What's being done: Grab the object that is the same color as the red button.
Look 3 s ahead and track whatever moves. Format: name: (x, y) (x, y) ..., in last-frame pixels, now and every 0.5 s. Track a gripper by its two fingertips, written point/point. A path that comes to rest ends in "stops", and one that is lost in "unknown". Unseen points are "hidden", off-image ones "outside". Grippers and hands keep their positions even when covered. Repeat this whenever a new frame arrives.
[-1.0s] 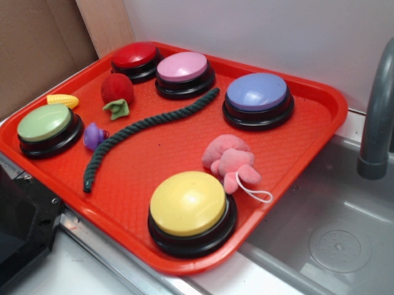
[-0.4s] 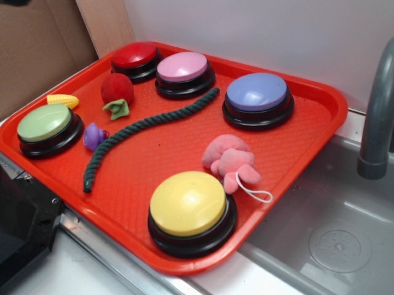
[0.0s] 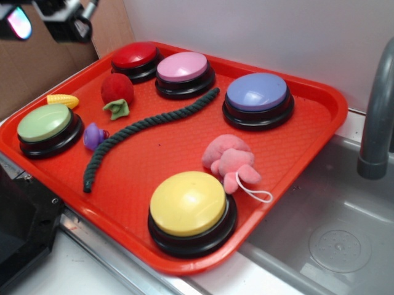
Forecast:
red plush strawberry with green leaves: (117, 95) (117, 95) (117, 95) (116, 95) (113, 94) (109, 93) (100, 70)
robot's right gripper: (31, 36)/(77, 38) (66, 74)/(112, 70) (86, 88)/(129, 83) (100, 91)/(141, 86) (99, 95)/(138, 88) (106, 96)/(132, 90) (103, 75)/(128, 72)

